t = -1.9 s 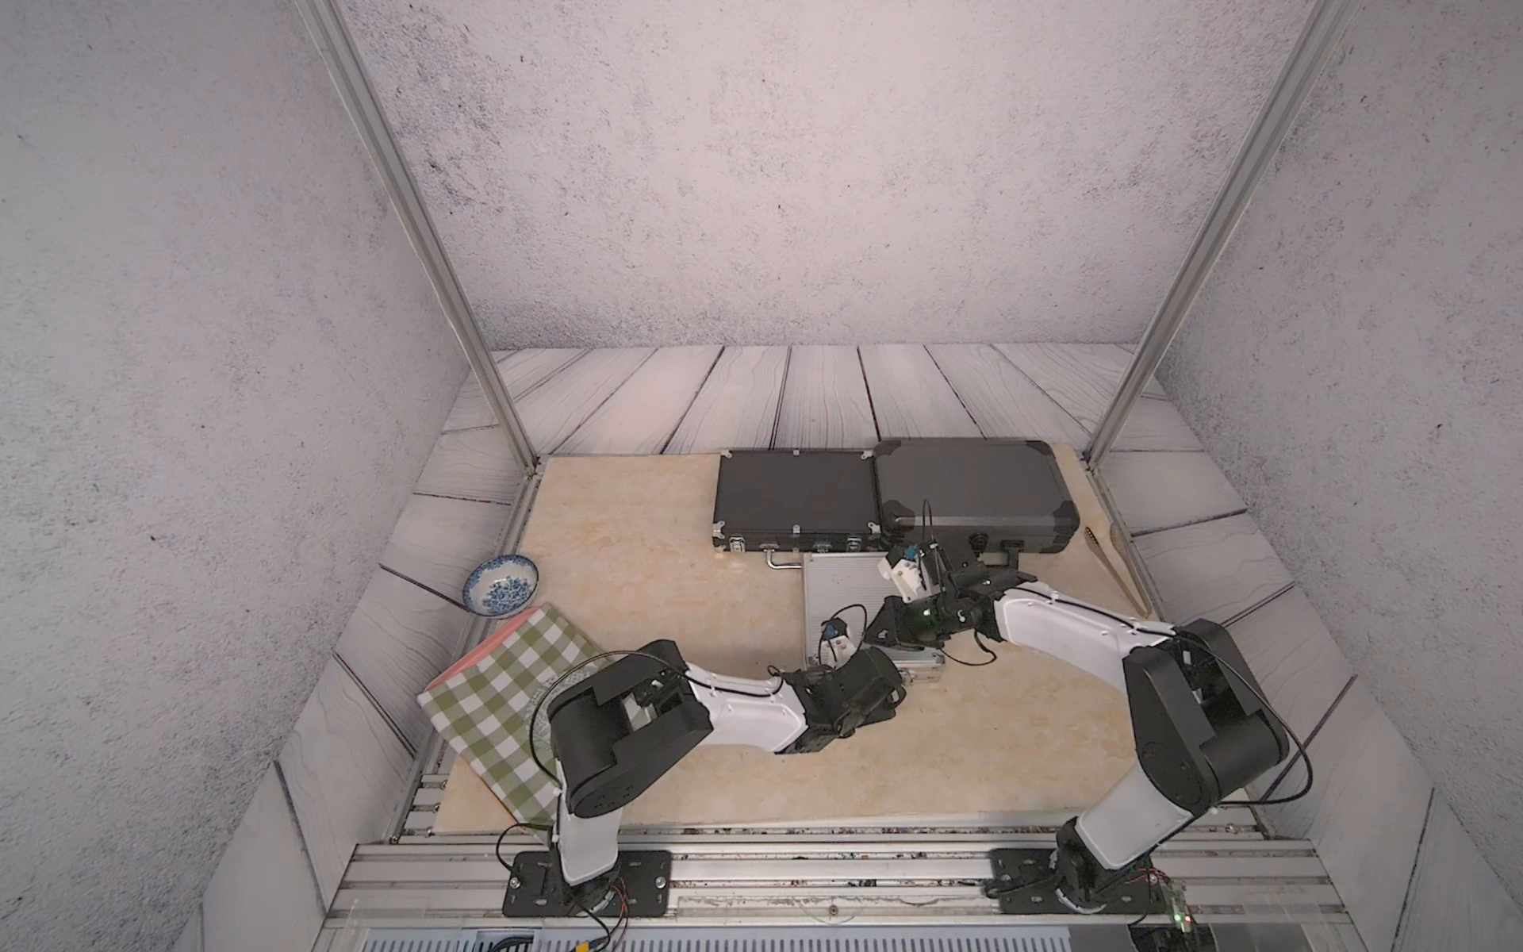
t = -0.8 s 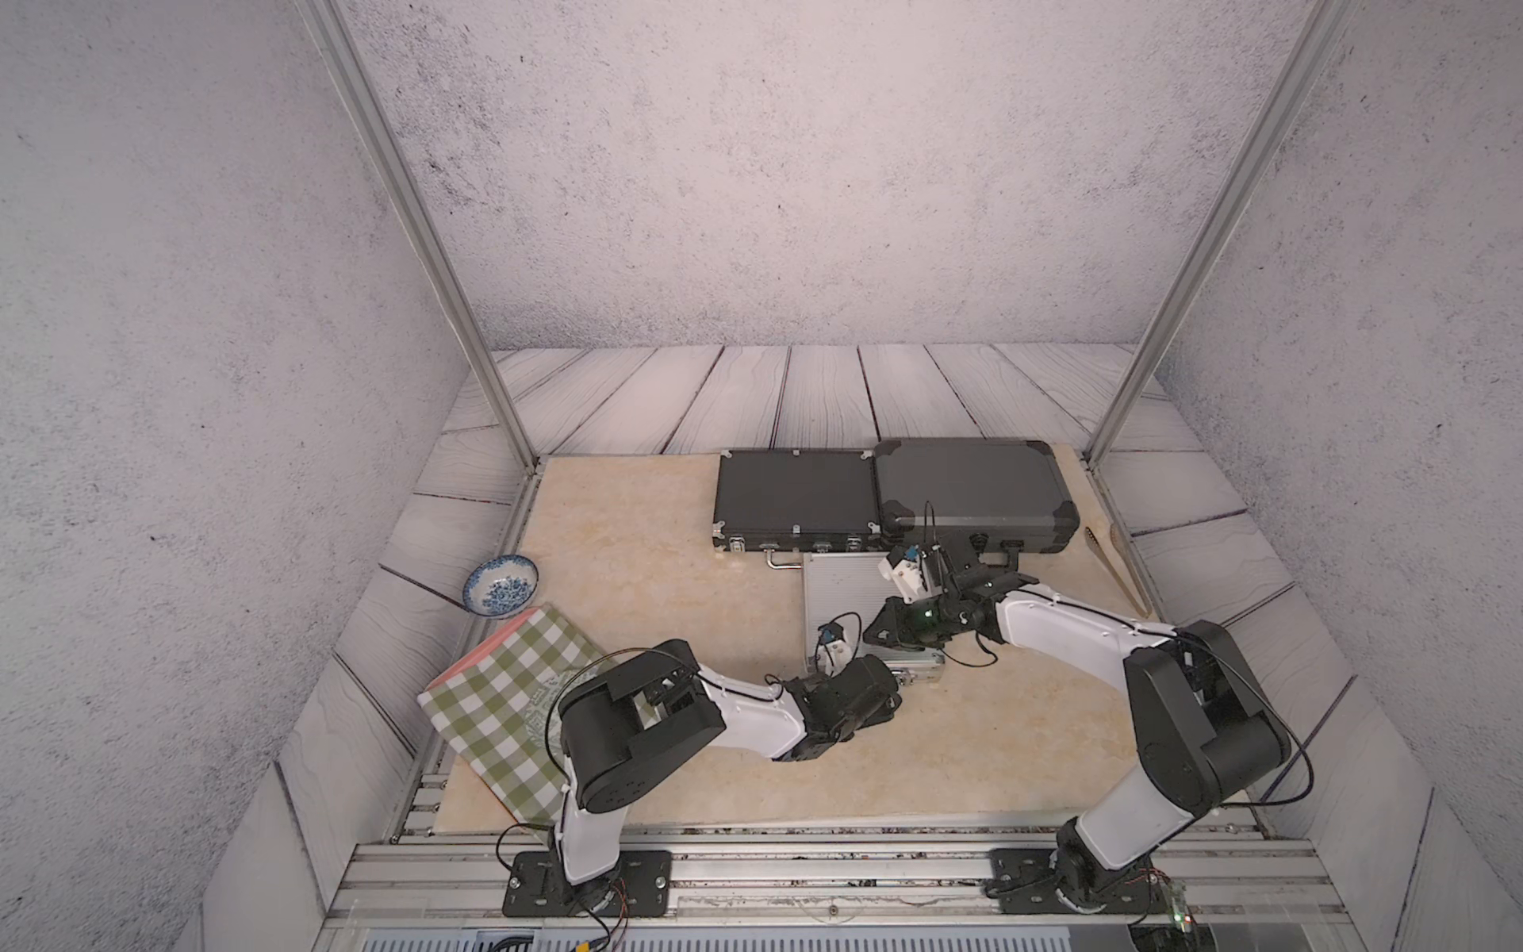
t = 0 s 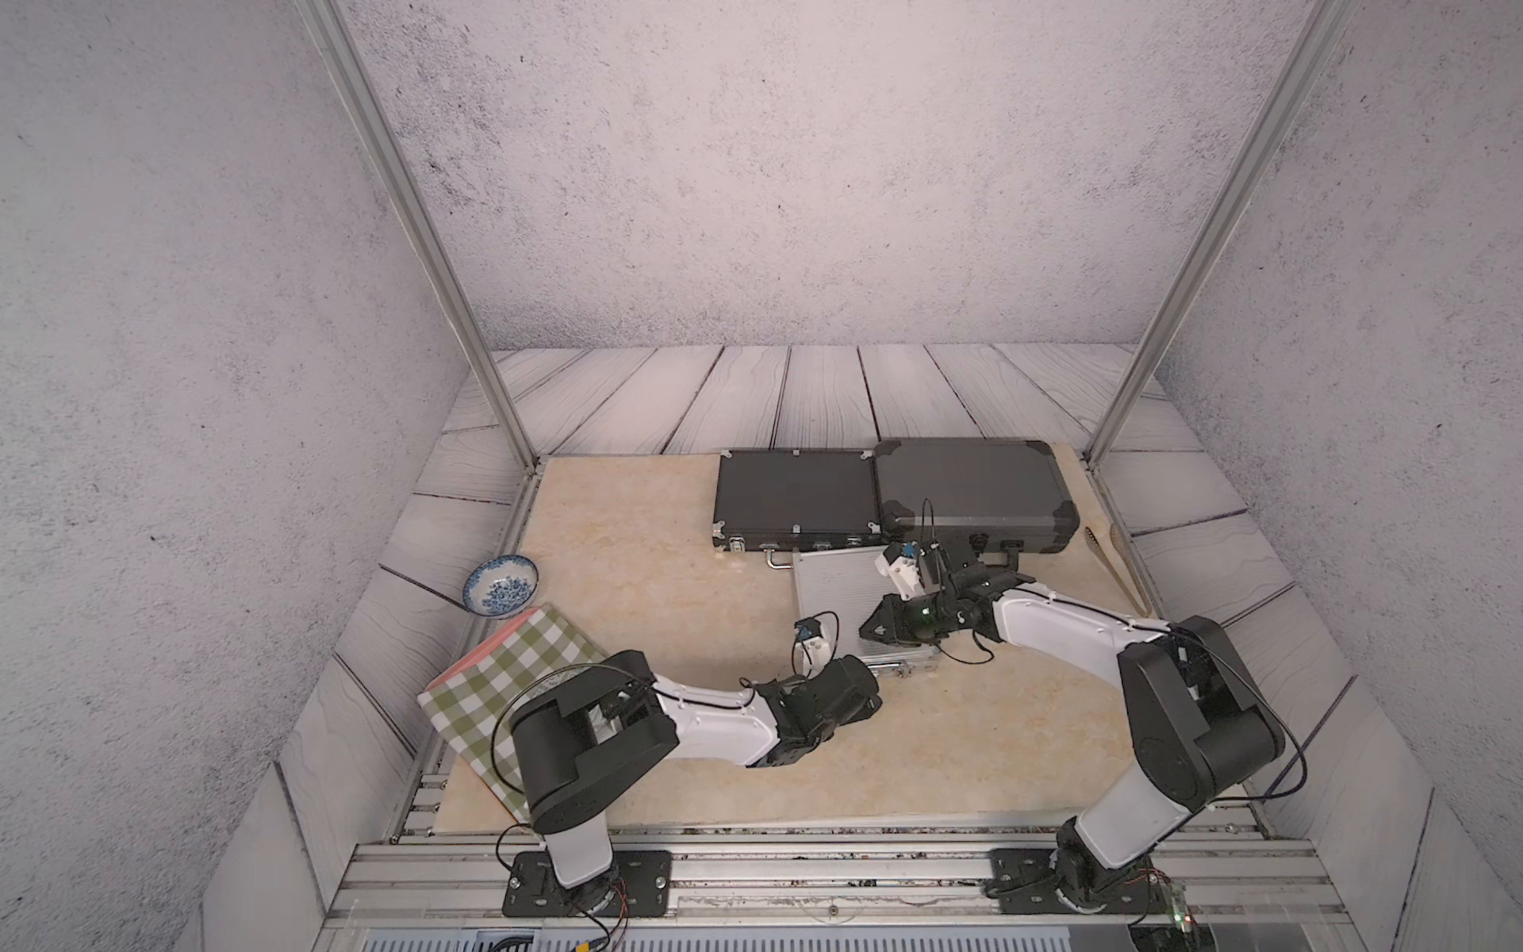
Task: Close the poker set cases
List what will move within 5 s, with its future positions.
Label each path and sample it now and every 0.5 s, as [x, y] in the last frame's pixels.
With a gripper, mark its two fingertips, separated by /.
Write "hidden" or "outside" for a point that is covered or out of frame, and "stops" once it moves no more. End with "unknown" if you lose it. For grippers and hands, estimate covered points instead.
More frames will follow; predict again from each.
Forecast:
robot's left gripper: [852, 681]/[852, 681] [805, 659]/[823, 654] [769, 639]/[803, 630] [792, 631]/[824, 623] [798, 630]/[826, 624] [787, 632]/[813, 626] [797, 639]/[815, 634] [796, 641]/[811, 637] [772, 647]/[807, 639] [645, 565]/[707, 558] [560, 594]/[621, 584]
robot's right gripper: [862, 641]/[868, 641] [869, 639]/[876, 640] [921, 619]/[948, 629] [918, 617]/[948, 630] [906, 635]/[931, 646] [892, 664]/[916, 673] [898, 645]/[924, 656] [896, 632]/[920, 643] [896, 618]/[945, 634] [999, 550]/[1061, 568] [1047, 574]/[1109, 598]

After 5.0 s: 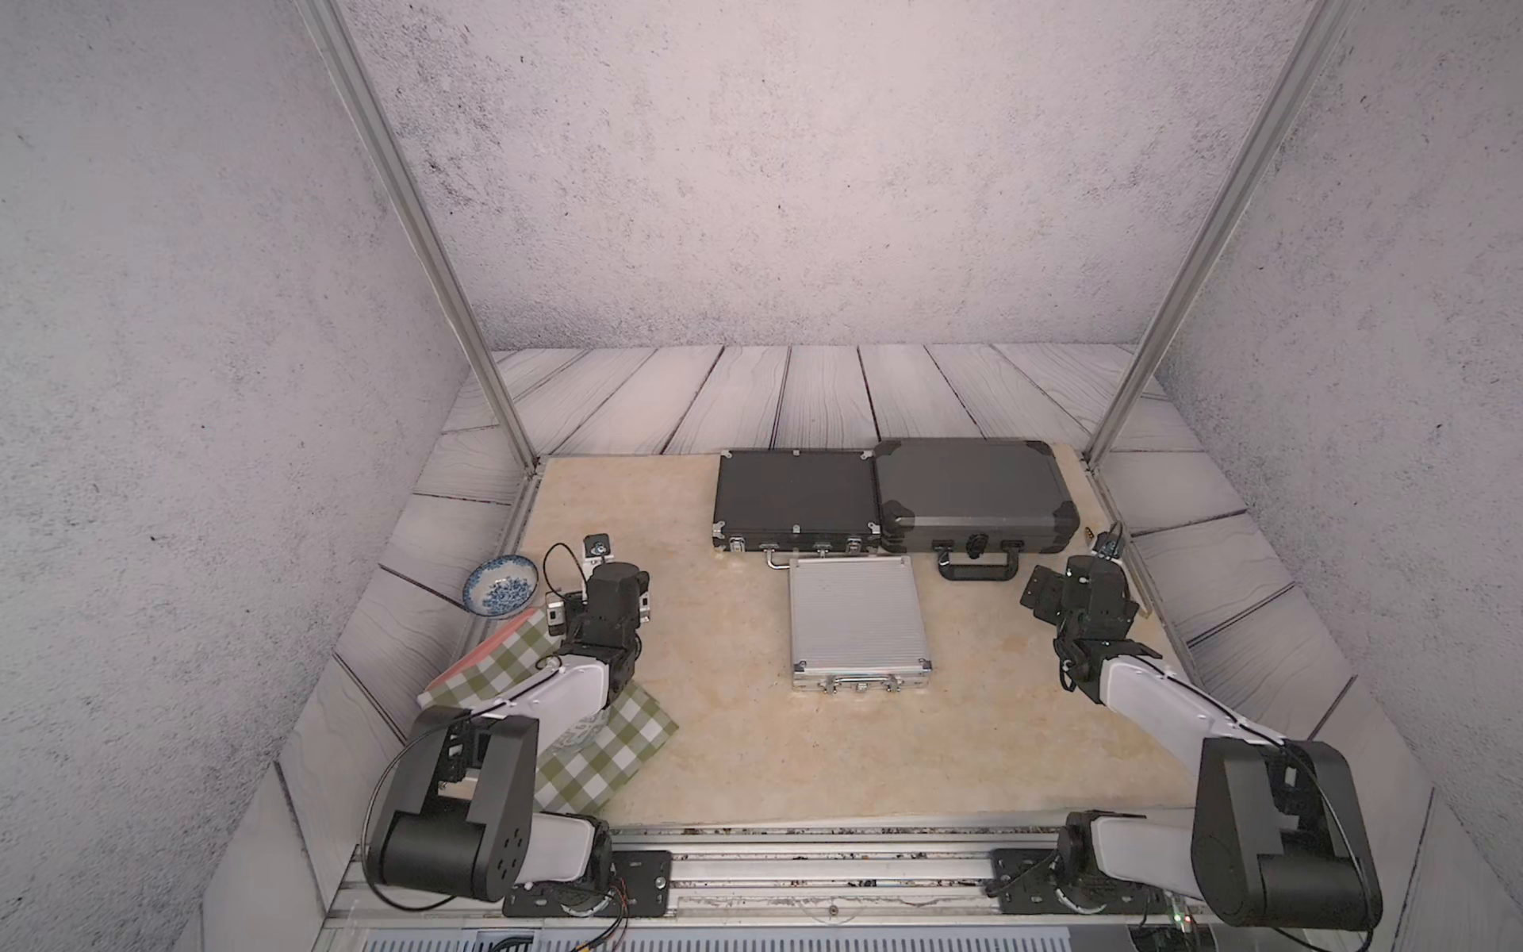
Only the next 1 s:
robot's right gripper: [1047, 574]/[1109, 598] [1018, 576]/[1077, 590] [1000, 579]/[1057, 585]

